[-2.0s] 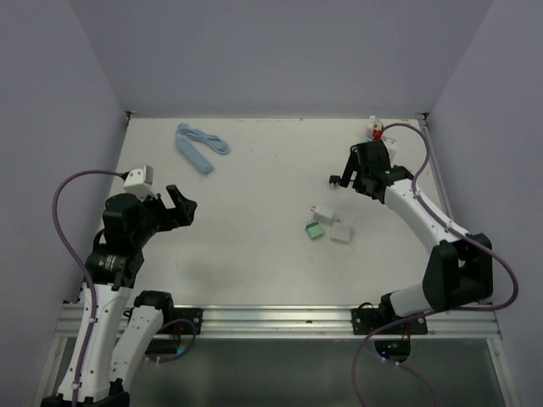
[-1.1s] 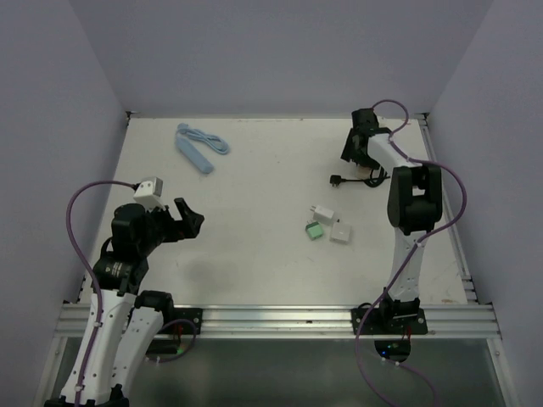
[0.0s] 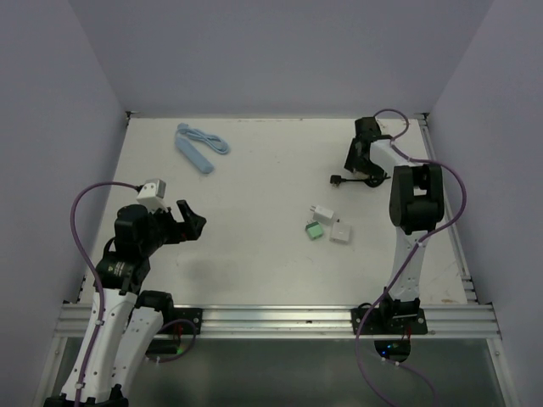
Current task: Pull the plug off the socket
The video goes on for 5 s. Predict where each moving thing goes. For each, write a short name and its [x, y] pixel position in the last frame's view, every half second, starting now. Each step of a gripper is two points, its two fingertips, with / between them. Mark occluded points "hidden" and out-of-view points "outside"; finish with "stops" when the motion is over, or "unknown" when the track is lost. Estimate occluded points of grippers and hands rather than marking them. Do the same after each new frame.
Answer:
beige power strip with red sockets: [370, 151] hidden [316, 149] [251, 172] [241, 212] [245, 232] [243, 237] stops
teal plug adapter: hidden hidden hidden [253, 170] [247, 212] [255, 233] [254, 238] stops
white charger plug: hidden hidden [311, 120] [247, 149] [238, 189] [243, 208] [240, 212] stops
robot's left gripper: [178, 221]/[205, 219] [178, 221]/[205, 219] [178, 221]/[204, 218] [175, 221]/[202, 217] [171, 223]/[198, 216] [191, 239]/[212, 226] [210, 241]/[226, 227] [225, 241]/[239, 230] [232, 237]/[242, 229] [239, 236]/[247, 230] [241, 235]/[246, 230]
robot's right gripper: [354, 171]/[374, 176] [356, 173]/[370, 176] [304, 169]/[318, 170] [251, 201]/[266, 198] [250, 247]/[265, 243] [254, 270]/[269, 265] [253, 271]/[267, 267] stops

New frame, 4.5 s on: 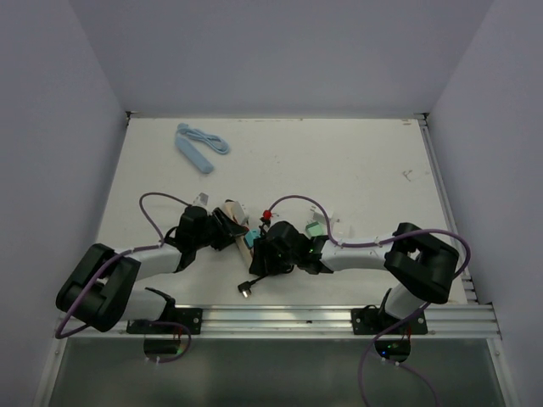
pink plug adapter: hidden hidden hidden [255, 257] hidden [255, 257] [256, 256] [259, 253] [263, 250] [265, 249] [268, 247]
robot's right gripper: [250, 272]/[264, 268] [249, 272]/[265, 268] [245, 268]/[268, 260] [254, 256]/[275, 248] [249, 262]/[265, 256] [250, 260]/[257, 257] [252, 257]/[259, 256] [255, 254]/[262, 253] [261, 248]/[267, 248] [262, 250]/[268, 249] [266, 245]/[272, 244]

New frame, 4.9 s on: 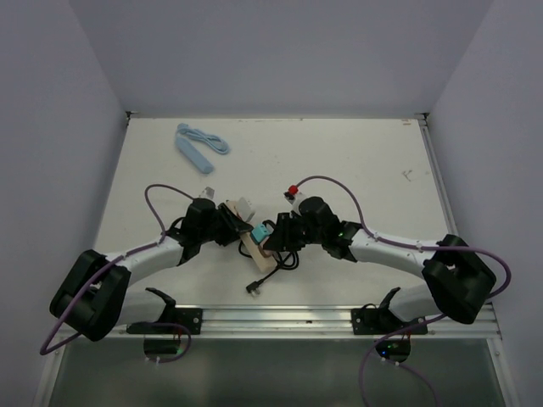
beige power strip with red sockets: [250, 237] [251, 237] [252, 237] [252, 234] [251, 234] [238, 233] stops
pink plug adapter: [267, 247] [269, 246] [271, 246] [271, 243] [270, 244] [256, 247] stops
teal plug adapter: [260, 233] [262, 233] [263, 233] [263, 230] [262, 231] [249, 233] stops
robot's left gripper: [242, 232]/[248, 227] [242, 230]/[248, 224] [242, 233]/[249, 228] [242, 229]/[249, 224] [233, 230]/[240, 226] [231, 228]/[238, 224] [232, 227]/[239, 223] [233, 227]/[240, 223] [222, 234]/[240, 225] [216, 239]/[236, 229] [226, 264]/[243, 256]
robot's right gripper: [266, 246]/[272, 245] [269, 242]/[274, 241] [270, 246]/[276, 245] [269, 241]/[275, 240] [287, 241]/[290, 240] [279, 244]/[287, 243] [253, 248]/[267, 247] [250, 248]/[255, 248] [249, 249]/[255, 249] [249, 249]/[255, 249] [247, 246]/[253, 246]

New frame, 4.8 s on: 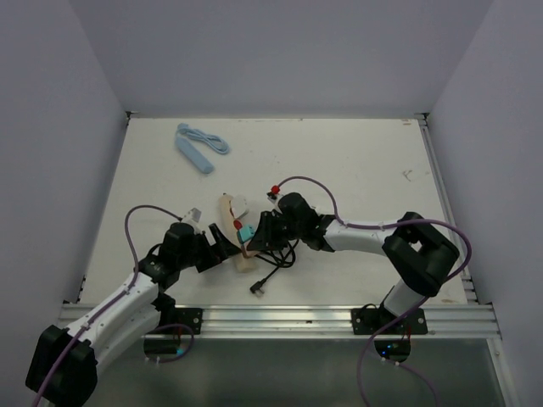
beige power strip with red sockets: [237, 233] [234, 230] [235, 228] [235, 227] [244, 225] [253, 222] [262, 219] [252, 218] [239, 218] [228, 219] [235, 219]
pink plug adapter: [253, 248] [250, 246] [250, 245] [250, 244] [258, 241] [266, 237] [275, 233] [295, 218] [318, 201] [344, 187] [342, 199]
teal plug adapter: [246, 234] [244, 231] [245, 230] [245, 229] [254, 226] [263, 223] [272, 219] [263, 219] [251, 221] [242, 223] [246, 224]
white charger plug: [238, 206] [238, 204] [240, 202] [241, 201] [251, 198] [262, 196] [270, 192] [261, 193] [249, 195] [238, 197] [245, 197]
robot's left gripper: [222, 259]/[240, 250] [236, 268]/[251, 262] [243, 264]/[249, 262] [242, 264]/[248, 261] [249, 262]/[255, 259] [258, 258]/[264, 255] [265, 255]/[271, 251] [261, 247]/[268, 244] [233, 253]/[241, 251] [233, 257]/[241, 254] [240, 257]/[247, 255]
robot's right gripper: [248, 247]/[254, 248] [246, 245]/[251, 246] [245, 244]/[251, 245] [245, 244]/[251, 245] [254, 241]/[260, 242] [263, 236]/[270, 238] [272, 231]/[278, 233] [274, 226]/[280, 227] [280, 226]/[286, 227] [342, 187]/[348, 191] [340, 201]/[344, 206]

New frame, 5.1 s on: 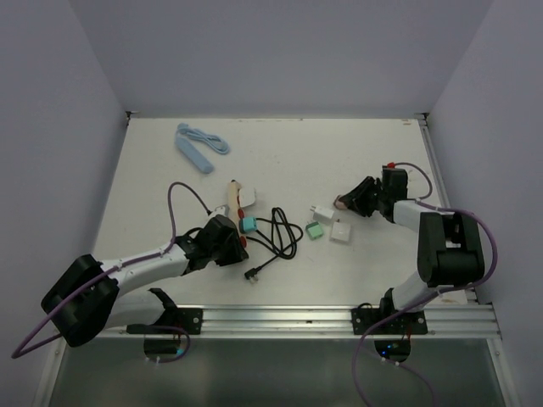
beige power strip with red sockets: [237, 219] [238, 220] [238, 220] [241, 222] [241, 222] [241, 222] [243, 227] [244, 228] [247, 228] [253, 225] [258, 222]
teal plug adapter: [248, 225] [249, 226] [250, 226] [252, 228] [252, 229] [253, 230] [256, 231] [256, 233] [258, 234] [263, 231] [267, 228]
white charger plug: [247, 197] [249, 198] [250, 198] [253, 200] [252, 200] [251, 200] [251, 203] [254, 204] [256, 205] [263, 201] [269, 198]
robot's left gripper: [240, 257]/[247, 256] [241, 259]/[248, 257] [242, 260]/[249, 258] [243, 261]/[250, 260] [244, 262]/[251, 260] [241, 260]/[259, 256] [243, 254]/[258, 251] [244, 254]/[253, 252] [247, 256]/[255, 254] [252, 252]/[260, 250] [257, 249]/[265, 246]
robot's right gripper: [341, 200]/[345, 204] [343, 195]/[359, 209] [290, 202]/[305, 208] [255, 229]/[270, 233] [249, 228]/[255, 229] [249, 228]/[254, 230] [249, 232]/[254, 234] [250, 233]/[255, 235] [253, 234]/[258, 236] [260, 229]/[265, 231] [266, 226]/[271, 228]

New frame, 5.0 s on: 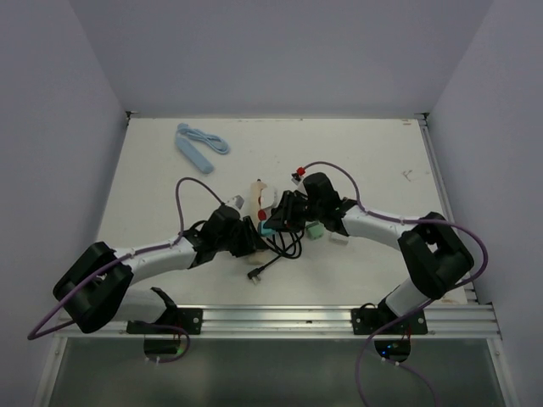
beige power strip with red sockets: [258, 222] [260, 221] [262, 221] [265, 219] [264, 217] [270, 219] [271, 214] [254, 219] [240, 224] [233, 229] [233, 231]
teal plug adapter: [267, 228] [270, 227] [272, 227] [275, 224] [273, 221] [279, 225] [279, 220] [290, 211] [298, 202] [351, 190] [367, 212]
white charger plug: [269, 198] [271, 198] [273, 197] [276, 194] [274, 191] [281, 194] [281, 189] [263, 194] [248, 199] [241, 204] [243, 206]
robot's left gripper: [257, 249]/[265, 246] [260, 247]/[268, 245] [264, 249]/[271, 247] [265, 247]/[272, 245] [263, 243]/[270, 240] [268, 246]/[276, 244] [269, 242]/[276, 240] [268, 240]/[276, 238] [243, 250]/[251, 247] [236, 255]/[244, 252] [238, 257]/[246, 255]
robot's right gripper: [266, 226]/[271, 228] [269, 224]/[274, 226] [274, 228]/[279, 229] [274, 222]/[279, 224] [271, 217]/[277, 219] [279, 224]/[284, 225] [278, 218]/[284, 219] [278, 216]/[284, 217] [297, 200]/[302, 202] [354, 188]/[359, 193] [368, 208]/[371, 214]

